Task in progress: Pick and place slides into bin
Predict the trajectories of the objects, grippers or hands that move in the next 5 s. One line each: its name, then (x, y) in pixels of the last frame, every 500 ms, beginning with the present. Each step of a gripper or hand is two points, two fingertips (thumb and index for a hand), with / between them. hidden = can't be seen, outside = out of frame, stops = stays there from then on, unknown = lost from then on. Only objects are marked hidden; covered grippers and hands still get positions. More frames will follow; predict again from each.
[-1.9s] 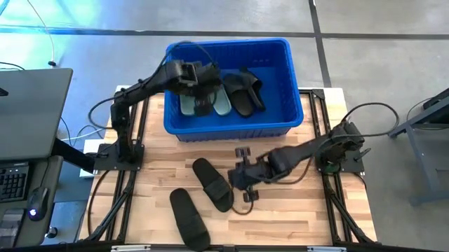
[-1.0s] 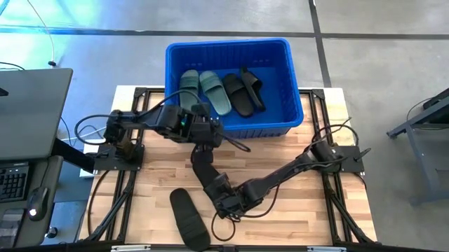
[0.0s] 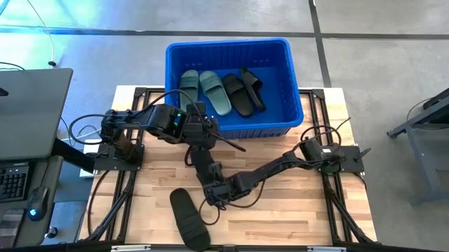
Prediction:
black slide sandal: (206, 172) (208, 185) (209, 198) (235, 183) (249, 120) (226, 104) (207, 105) (206, 107) stops
robot's left gripper: (211, 127)/(212, 138) (211, 127)/(212, 138) (211, 125)/(212, 137) (210, 122)/(212, 133) (211, 121)/(213, 132) (201, 104)/(205, 115) (190, 91)/(194, 104) (188, 91)/(192, 103) (188, 91)/(192, 103) (192, 100)/(194, 112) (207, 161)/(204, 173)
robot's right gripper: (210, 184)/(208, 176) (209, 184)/(209, 184) (210, 197)/(210, 197) (244, 181)/(244, 181) (274, 104)/(274, 104) (240, 95)/(240, 95) (207, 106)/(207, 106) (211, 112)/(208, 107) (212, 107)/(208, 97) (218, 84)/(218, 73) (243, 100)/(247, 86)

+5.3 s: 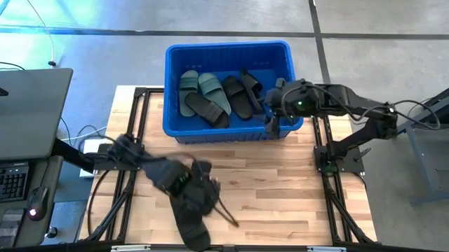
black slide sandal: (189, 219) (189, 219) (189, 219) (189, 219) (189, 219) (189, 219) (189, 219) (189, 219) (191, 220) (194, 219) (224, 197)
robot's left gripper: (208, 188)/(206, 200) (192, 215)/(192, 226) (185, 212)/(185, 222) (188, 184)/(189, 195) (174, 152)/(176, 162) (176, 162)/(177, 171) (186, 203)/(185, 212) (189, 219)/(187, 227) (194, 222)/(191, 230) (197, 230)/(196, 232) (228, 210)/(228, 210)
robot's right gripper: (252, 115)/(256, 101) (253, 138)/(253, 124) (255, 146)/(254, 132) (256, 146)/(255, 132) (260, 147)/(260, 134) (259, 139)/(259, 125) (257, 138)/(259, 124) (256, 137)/(258, 123) (256, 136)/(258, 122) (256, 136)/(259, 122) (259, 128)/(264, 115)

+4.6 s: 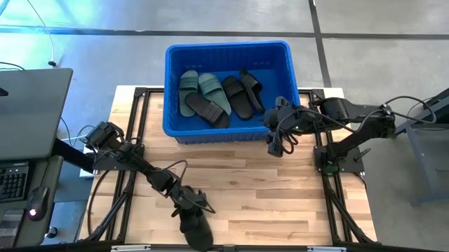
black slide sandal: (195, 218) (232, 192) (251, 147) (262, 116) (258, 110) (253, 105) (254, 112) (255, 114) (253, 120) stops
robot's left gripper: (199, 230)/(199, 231) (235, 197)/(235, 197) (253, 147)/(253, 147) (267, 112)/(267, 112) (266, 103)/(266, 103) (259, 99)/(259, 99) (264, 109)/(264, 110) (263, 111)/(267, 114) (259, 114)/(264, 118) (279, 116)/(278, 122) (277, 133)/(270, 140)
robot's right gripper: (256, 136)/(259, 122) (261, 126)/(267, 113) (277, 120)/(286, 108) (283, 115)/(293, 104) (294, 94)/(307, 85) (293, 95)/(306, 87) (287, 106)/(299, 98) (283, 116)/(294, 108) (282, 118)/(293, 110) (283, 126)/(293, 117) (279, 137)/(286, 127)

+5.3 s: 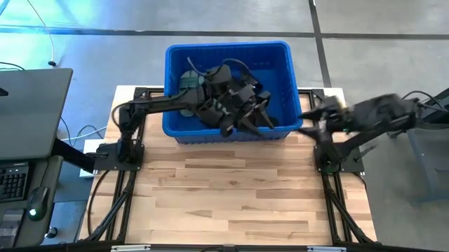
robot's left gripper: (272, 129)/(264, 137) (243, 112)/(239, 121) (215, 104)/(212, 114) (175, 92)/(173, 104) (151, 96)/(153, 107) (167, 117)/(167, 127) (162, 117)/(164, 127) (151, 116)/(153, 126) (158, 118)/(159, 127) (166, 123)/(167, 132) (170, 126)/(171, 135)
robot's right gripper: (292, 131)/(294, 119) (301, 128)/(300, 116) (301, 135)/(297, 125) (300, 132)/(298, 123) (299, 128)/(299, 119) (298, 128)/(298, 119) (298, 128)/(298, 120) (301, 128)/(300, 119) (295, 136)/(293, 126) (291, 143)/(288, 134) (286, 146)/(284, 138)

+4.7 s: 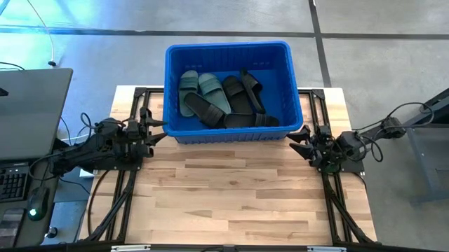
human hand on the right: outside outside outside outside outside outside outside outside (9, 220)/(22, 218) (31, 195)/(44, 195) (32, 197)/(45, 196)
robot's left gripper: (168, 124)/(169, 133) (171, 126)/(171, 135) (167, 126)/(167, 136) (173, 135)/(172, 144) (176, 143)/(174, 152) stops
robot's right gripper: (290, 144)/(287, 135) (283, 149)/(282, 141) stops

